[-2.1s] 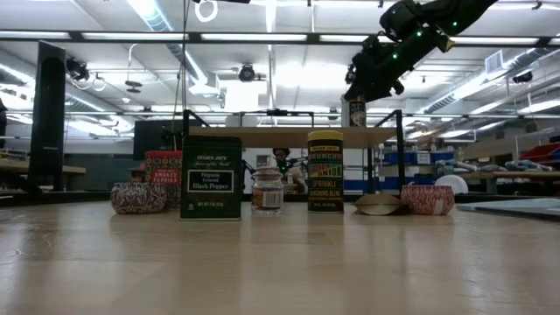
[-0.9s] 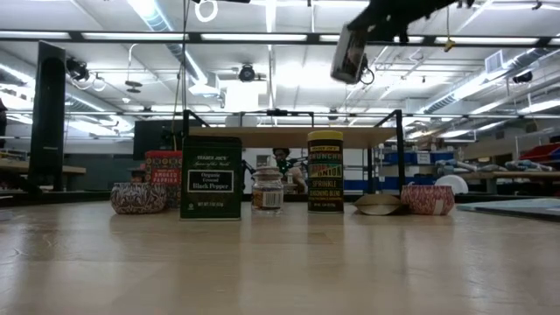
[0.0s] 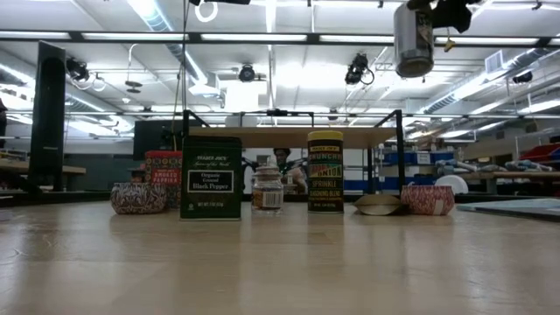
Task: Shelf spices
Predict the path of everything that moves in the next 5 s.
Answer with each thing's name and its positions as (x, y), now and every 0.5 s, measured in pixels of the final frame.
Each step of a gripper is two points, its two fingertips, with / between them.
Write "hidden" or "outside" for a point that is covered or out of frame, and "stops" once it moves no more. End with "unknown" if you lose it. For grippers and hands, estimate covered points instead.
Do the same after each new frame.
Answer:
seasoning canister with tan lid: (413, 39) (420, 89) (428, 138) (430, 169) (424, 174) (418, 174) stops
robot's left gripper: (250, 1)/outside (250, 1)/outside (250, 2)/outside (250, 2)/outside (250, 2)/outside (249, 4)/outside (249, 4)/outside (250, 6)/outside (255, 14)/(264, 7) (257, 19)/(266, 12) (261, 29)/(268, 23)
robot's right gripper: (409, 8)/(411, 29) (408, 74)/(416, 87) (415, 121)/(430, 130) (422, 140)/(438, 145) (413, 148)/(428, 150) (400, 137)/(417, 144) (397, 121)/(414, 129) (383, 25)/(397, 32) outside outside outside

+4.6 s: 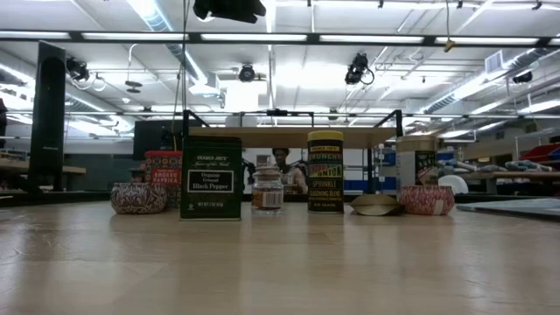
small glass spice jar: (268, 191) (268, 191) (268, 191) (268, 191) (268, 191) (268, 191) (268, 191) (269, 191) (268, 161) (262, 103) (252, 39)
robot's left gripper: (257, 20)/(265, 13) (267, 26)/(269, 14) outside (278, 46)/(276, 39) (276, 115)/(275, 115) (280, 144)/(280, 144) (273, 174)/(272, 176) (273, 189)/(272, 192) (261, 172)/(259, 176) (285, 65)/(284, 59) (252, 39)/(258, 35)

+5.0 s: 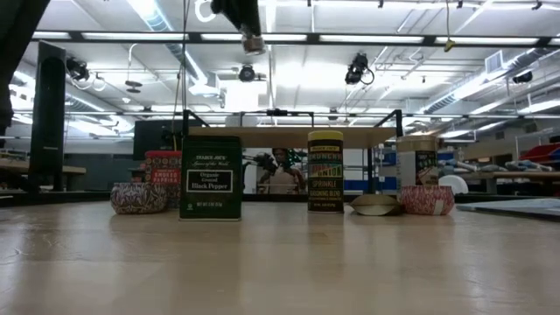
small glass spice jar: (252, 39) (240, 63) (234, 96) (234, 118) (224, 122) stops
robot's left gripper: (252, 39)/(258, 35) (243, 60)/(254, 51) (230, 98)/(243, 94) (229, 121)/(242, 118) (218, 124)/(231, 123) (222, 128)/(235, 128) (224, 131)/(237, 130) (221, 132)/(242, 130) (221, 132)/(242, 130) (223, 130)/(237, 129) (220, 125)/(235, 124)

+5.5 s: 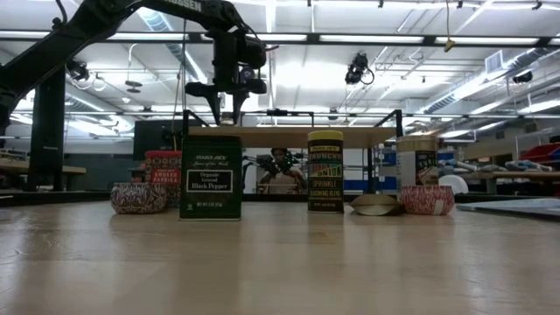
green black pepper tin: (211, 179) (211, 179) (211, 179) (211, 179) (211, 179) (211, 179) (211, 179) (211, 179) (211, 179) (211, 179) (209, 154)
robot's left gripper: (219, 125)/(233, 125) (217, 125)/(236, 125) (224, 117)/(242, 115) (228, 89)/(246, 85) (254, 45)/(264, 32) (219, 74)/(214, 64) (225, 123)/(221, 117) (222, 136)/(216, 123) (214, 161)/(206, 156) (214, 161)/(211, 158) (210, 151)/(207, 148)

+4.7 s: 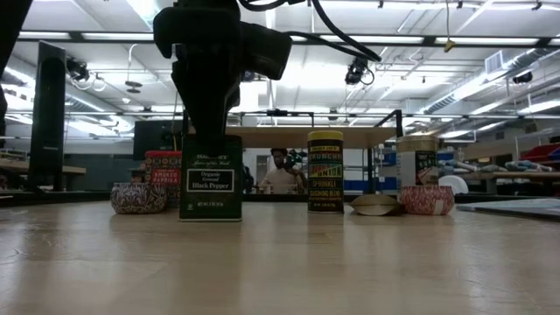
green black pepper tin: (211, 179) (208, 138) (254, 58) (268, 73) (265, 89) (263, 104) (261, 111) (260, 116) (260, 119) stops
robot's left gripper: (214, 160)/(211, 158) (212, 122)/(210, 117) (251, 47)/(251, 40) (266, 62)/(266, 59) (261, 82)/(261, 81) (260, 95)/(260, 95) (257, 102)/(257, 101) (257, 113)/(257, 113) (258, 113)/(258, 113) (261, 106)/(262, 105) (262, 97)/(264, 97)

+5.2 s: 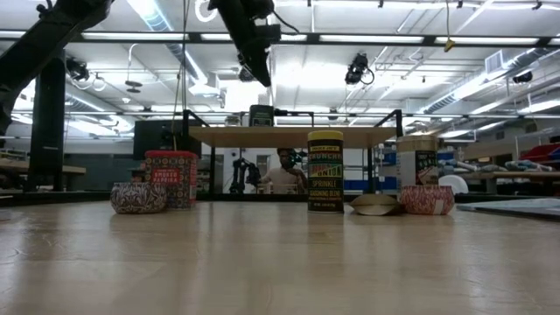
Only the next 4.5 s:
robot's left gripper: (267, 86)/(269, 86) (263, 89)/(264, 88) (253, 111)/(253, 111) (252, 112)/(252, 112) (246, 112)/(246, 112) (272, 83)/(273, 82) (260, 74)/(259, 67) (218, 119)/(207, 117) (212, 122)/(202, 120) (201, 94)/(198, 94)

